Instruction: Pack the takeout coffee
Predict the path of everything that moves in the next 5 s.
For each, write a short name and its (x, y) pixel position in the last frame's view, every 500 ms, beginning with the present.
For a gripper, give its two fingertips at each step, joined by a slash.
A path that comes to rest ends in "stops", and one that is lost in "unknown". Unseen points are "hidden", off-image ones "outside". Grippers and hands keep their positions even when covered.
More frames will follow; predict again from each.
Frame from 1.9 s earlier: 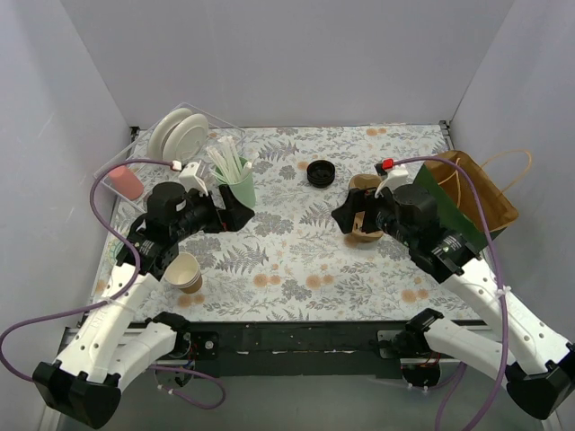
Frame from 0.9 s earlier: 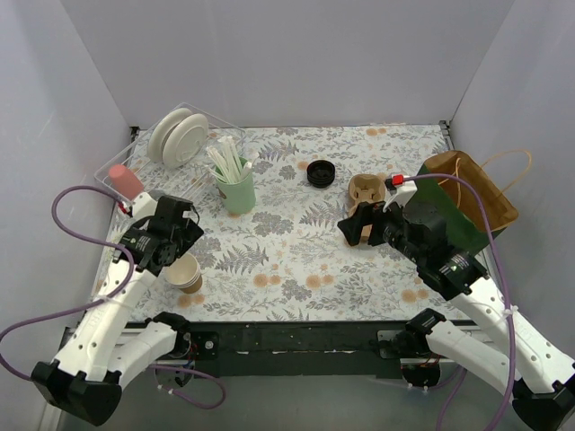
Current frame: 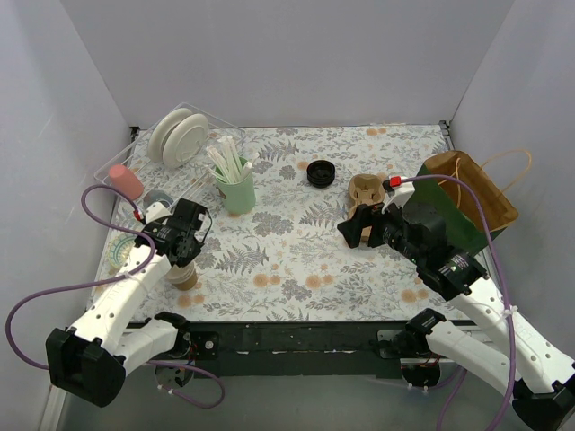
brown paper cup: (181, 268) (181, 260) (181, 261) (181, 262) (182, 258) (193, 252) (203, 258) stops
stack of brown paper cups: (182, 272) (183, 264) (183, 265) (183, 265) (185, 261) (199, 255) (210, 260) (214, 264) stops
robot's left gripper: (186, 255)/(188, 253) (183, 246)/(185, 245) (180, 247)/(187, 242) (184, 250)/(192, 244) (187, 244)/(189, 243) (198, 241)/(200, 240) (210, 245)/(212, 244) (213, 250)/(215, 249) (215, 251)/(216, 250) (214, 252)/(216, 251) (212, 248)/(213, 247)
robot's right gripper: (339, 224)/(366, 216) (340, 226)/(367, 218) (340, 226)/(367, 219) (341, 227)/(367, 219) (342, 228)/(369, 220) (316, 237)/(334, 231) (248, 258)/(261, 258) (222, 267)/(233, 269) (216, 262)/(228, 265) (218, 260)/(228, 262) (220, 256)/(230, 257)

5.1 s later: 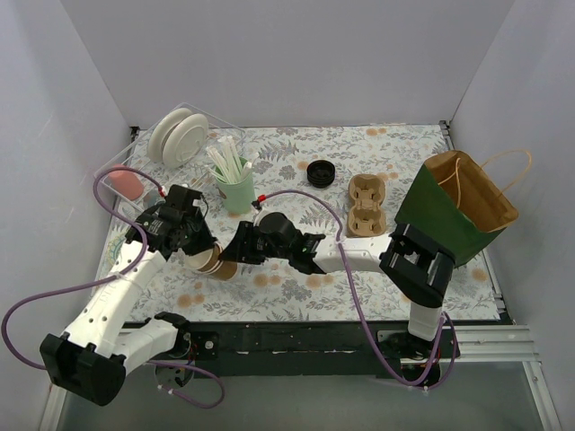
brown paper cup: (204, 258) (199, 238) (211, 224) (267, 227) (288, 244) stops
stack of brown paper cups: (217, 264) (211, 257) (211, 257) (211, 257) (211, 257) (211, 257) (211, 257) (207, 258) (195, 260) stops
robot's left gripper: (211, 245)/(213, 244) (203, 224)/(205, 223) (212, 210)/(214, 210) (283, 216)/(285, 216) (299, 237)/(302, 238) (293, 236)/(311, 237) (251, 244)/(255, 244) (219, 256)/(223, 255) (209, 252)/(231, 246) (228, 230)/(258, 228) (234, 224)/(263, 227)
robot's right gripper: (221, 255)/(231, 257) (235, 257)/(246, 257) (259, 252)/(271, 250) (334, 246)/(350, 244) (359, 241)/(376, 239) (357, 242)/(375, 240) (350, 243)/(369, 240) (337, 233)/(357, 228) (334, 187)/(354, 184) (330, 166)/(348, 165) (329, 164)/(344, 163)

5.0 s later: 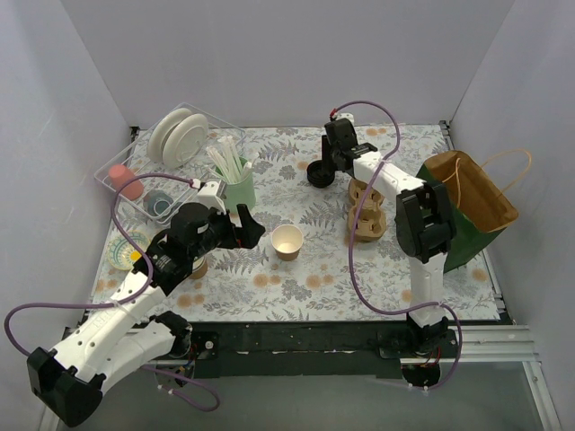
black plastic lid: (321, 171) (321, 171) (321, 171) (319, 173) (319, 172) (317, 167) (311, 169) (308, 194) (318, 212) stops
robot's left gripper: (234, 225)/(263, 227) (235, 224)/(264, 227) (235, 224)/(265, 227) (235, 224)/(265, 227) (236, 225)/(265, 228) (236, 225)/(265, 228) (243, 225)/(269, 231) (272, 210)/(283, 213) (288, 209)/(290, 208) (313, 222)/(314, 221) (313, 217)/(314, 217)
robot's right gripper: (329, 164)/(344, 163) (329, 169)/(341, 169) (327, 171)/(337, 171) (331, 171)/(335, 171) (332, 168)/(335, 168) (331, 166)/(334, 166) (321, 161)/(323, 161) (308, 191)/(309, 191) (313, 198)/(312, 196) stops

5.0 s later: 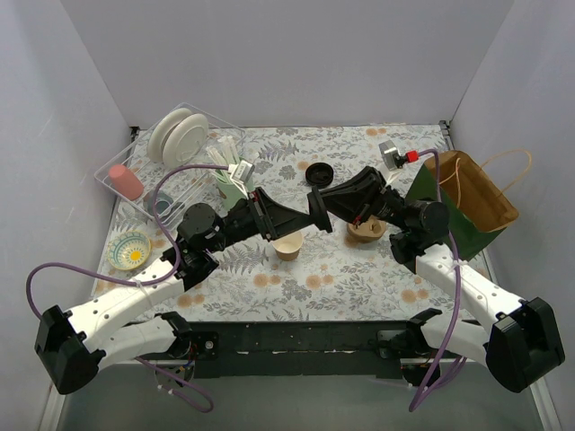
black plastic lid: (320, 210) (317, 213) (316, 215) (302, 205) (291, 223) (289, 234) stops
robot's left gripper: (313, 217)/(314, 217) (310, 213)/(311, 213) (310, 215)/(310, 215) (290, 208)/(291, 208) (270, 228)/(272, 227) (276, 232)/(278, 232) (273, 234)/(275, 234) stops
robot's right gripper: (313, 196)/(313, 195) (312, 198)/(311, 197) (311, 201)/(310, 196) (320, 204)/(333, 191) (335, 214)/(359, 205) (343, 213)/(368, 204) stops

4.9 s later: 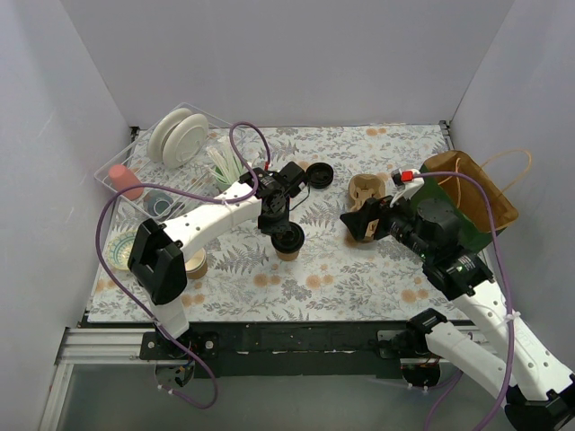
robot's left gripper: (272, 234)/(276, 234) (266, 231)/(283, 232) (263, 230)/(277, 227) (271, 235)/(279, 233) (275, 233)/(282, 232) (275, 234)/(281, 232) (275, 234)/(281, 232) (276, 234)/(282, 232) (276, 233)/(282, 231) stops
robot's right gripper: (342, 214)/(367, 204) (335, 217)/(359, 207) (310, 220)/(327, 214) (297, 224)/(309, 220) (298, 230)/(306, 226) (300, 231)/(306, 228) (300, 232)/(306, 229) (300, 228)/(308, 225) (299, 228)/(307, 225) (298, 226)/(310, 221) (301, 218)/(310, 215)

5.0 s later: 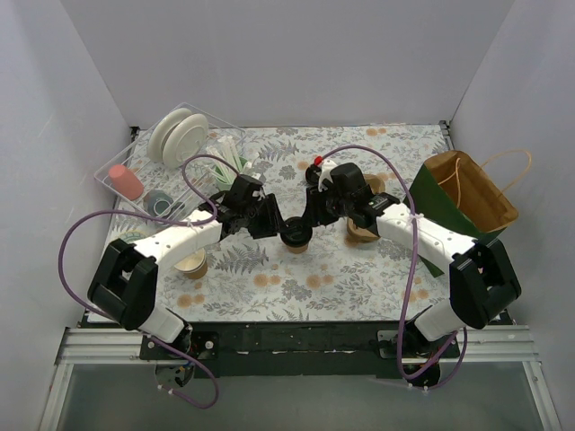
robot's left gripper: (276, 234)/(287, 231) (273, 238)/(290, 233) (277, 227)/(294, 223) (275, 236)/(288, 232) (273, 237)/(288, 233) (272, 226)/(289, 222) (267, 236)/(284, 231) (255, 223)/(278, 219) (224, 219)/(256, 221) (212, 213)/(245, 215) (211, 213)/(244, 215)
robot's right gripper: (302, 219)/(310, 216) (303, 221)/(309, 218) (305, 222)/(309, 219) (304, 226)/(307, 224) (306, 225)/(309, 224) (301, 219)/(304, 218) (301, 229)/(303, 228) (299, 221)/(308, 217) (296, 226)/(308, 219) (286, 239)/(293, 234) (287, 236)/(287, 236)

